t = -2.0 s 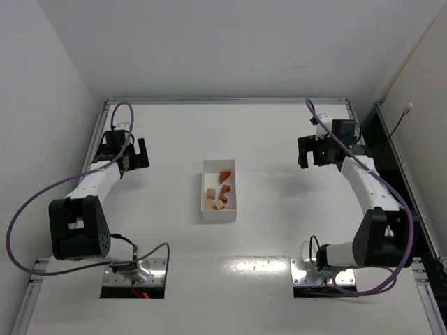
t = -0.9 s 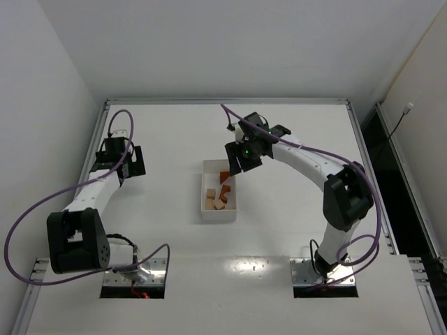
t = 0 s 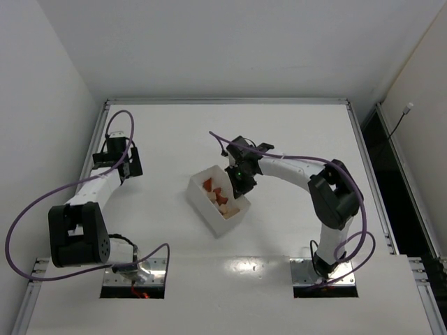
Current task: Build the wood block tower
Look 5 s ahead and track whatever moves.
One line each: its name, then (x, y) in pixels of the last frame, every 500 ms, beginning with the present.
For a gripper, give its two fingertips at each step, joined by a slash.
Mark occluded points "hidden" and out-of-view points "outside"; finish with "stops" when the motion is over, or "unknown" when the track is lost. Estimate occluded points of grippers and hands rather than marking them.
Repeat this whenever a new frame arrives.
white plastic bin: (219, 200) (225, 175) (221, 157) (215, 160) (207, 157) (208, 152) (207, 152) (220, 145) (253, 89) (289, 101) (320, 127)
long light wood block: hidden hidden hidden hidden hidden (195, 171) (207, 189) (214, 195) stops
long light wood block: (217, 206) (223, 202) hidden hidden (193, 177) (205, 205) stops
red-brown wedge block: (207, 184) (215, 181) hidden (211, 165) hidden (200, 167) (196, 174) (218, 199) (222, 214) (223, 220) (223, 220)
red-brown arch block: (220, 196) (227, 179) (223, 168) hidden hidden hidden (217, 198) (234, 211) (240, 215) stops
small wood cube: (212, 197) (219, 191) hidden hidden hidden hidden hidden (190, 213) (189, 216) stops
small wood cube: (223, 209) (233, 200) hidden hidden hidden hidden hidden hidden (275, 211) stops
robot's left gripper: (110, 176)/(134, 171) (108, 172)/(133, 167) (102, 169)/(128, 163) (100, 172)/(125, 167) (103, 170)/(128, 165) (106, 165)/(131, 159) (107, 165)/(132, 159) (110, 166)/(134, 160) (110, 164)/(134, 159) (121, 154)/(146, 152) (131, 143)/(155, 142)
robot's right gripper: (236, 197)/(236, 197) (248, 163)/(248, 163) (239, 159)/(239, 159) (216, 149)/(216, 149) (211, 151)/(211, 151) (210, 143)/(210, 143) (210, 151)/(210, 151) (217, 147)/(217, 147) (243, 108)/(243, 108) (299, 101)/(299, 101) (345, 123)/(345, 123)

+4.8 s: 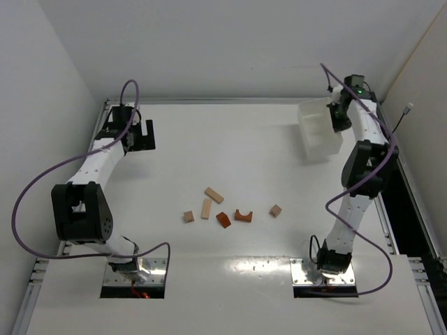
long light wood block: (214, 195) (214, 195) (214, 195) (214, 195) (214, 195) (214, 195) (214, 195) (215, 195) (216, 187) (220, 169) (227, 156)
robot's left gripper: (129, 146)/(153, 145) (133, 145)/(156, 143) (130, 151)/(154, 149) (153, 163)/(176, 167) (120, 163)/(145, 161) (112, 165)/(138, 161) (111, 166)/(137, 162) (111, 166)/(136, 162) (112, 167)/(137, 163) (110, 165)/(135, 161) (111, 165)/(135, 159)
robot's right gripper: (334, 130)/(334, 130) (332, 126)/(341, 125) (314, 121)/(334, 117) (253, 183)/(262, 170) (223, 188)/(230, 175) (211, 192)/(218, 180) (209, 200)/(214, 189) (211, 197)/(215, 190) (216, 196)/(217, 193) (219, 165)/(222, 163) (226, 151)/(230, 151)

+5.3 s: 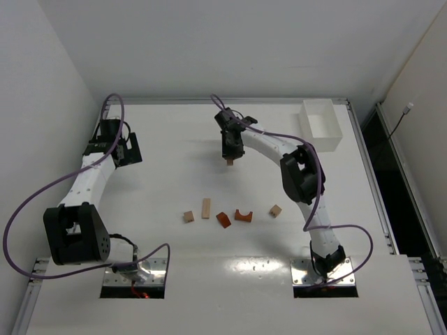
long light wood block: (229, 157) (235, 167) stops
long light wood block: (206, 208) (206, 208) (206, 208) (206, 208) (206, 208) (206, 208) (206, 208) (203, 209) (200, 209) hidden (220, 164)
robot's left gripper: (110, 165)/(135, 159) (112, 166)/(136, 161) (111, 165)/(136, 160) (114, 165)/(139, 159) (156, 177)/(177, 176) (192, 200)/(208, 202) (204, 196)/(218, 200) (196, 210)/(208, 213) (202, 213)/(205, 214) (222, 165)/(226, 165) (219, 164)/(223, 165)
robot's right gripper: (227, 158)/(231, 158) (233, 169)/(236, 169) (226, 171)/(243, 171) (225, 164)/(247, 161) (276, 152)/(301, 147) (296, 170)/(322, 167) (301, 174)/(328, 172) (303, 174)/(329, 174) (304, 177)/(328, 178) (299, 178)/(321, 180) (296, 171)/(318, 174)

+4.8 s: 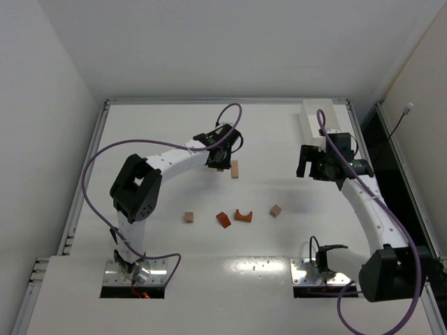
robot's left gripper: (221, 166)/(225, 167) (220, 167)/(223, 167) (221, 174)/(225, 174) (222, 178)/(225, 178) (223, 175)/(227, 175) (221, 173)/(226, 173) (220, 172)/(226, 172) (219, 171)/(226, 171) (213, 161)/(226, 161) (208, 165)/(230, 165) (219, 170)/(240, 171)
robot's right gripper: (298, 171)/(319, 174) (296, 169)/(317, 171) (295, 167)/(316, 170) (294, 165)/(316, 168) (294, 165)/(315, 168) (294, 165)/(315, 167) (294, 165)/(315, 167) (293, 166)/(314, 168) (291, 168)/(312, 170) (284, 166)/(305, 167) (286, 164)/(306, 166)

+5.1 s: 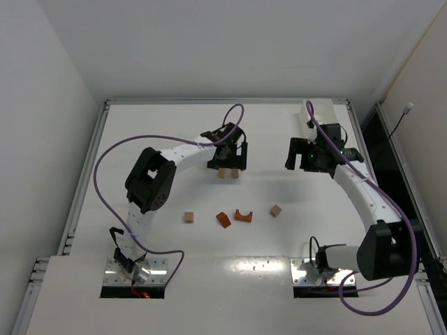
robot's left gripper: (222, 169)/(243, 170) (221, 169)/(243, 170) (221, 170)/(242, 171) (222, 168)/(242, 170) (222, 169)/(239, 170) (225, 170)/(237, 171) (229, 170)/(238, 170) (226, 169)/(235, 169) (224, 169)/(234, 169) (219, 169)/(239, 168) (214, 168)/(236, 170)

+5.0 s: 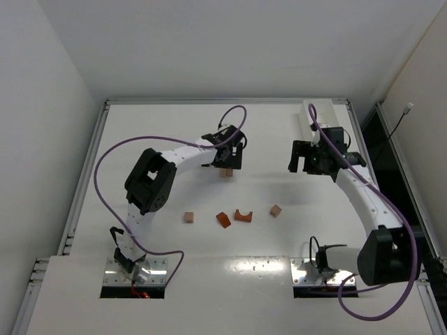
small wood cube: (275, 211) (275, 211) (275, 211) (275, 211) (275, 211) (275, 211) (275, 211) (271, 202) (245, 146) (228, 149) (223, 156)
robot's left gripper: (213, 165)/(235, 167) (202, 125)/(228, 127) (139, 133)/(164, 128) (137, 136)/(161, 129) (145, 135)/(168, 128) (148, 132)/(171, 125) (150, 133)/(172, 126) (153, 146)/(175, 139) (137, 142)/(162, 136) (133, 143)/(157, 136) (138, 146)/(162, 140)
robot's right gripper: (289, 167)/(311, 168) (285, 182)/(304, 171) (273, 202)/(281, 192) (269, 211)/(278, 202) (272, 213)/(280, 204) (271, 212)/(278, 204) (273, 212)/(276, 208) (270, 205)/(273, 202) (239, 143)/(244, 141) (224, 149)/(229, 149) (221, 156)/(226, 156)

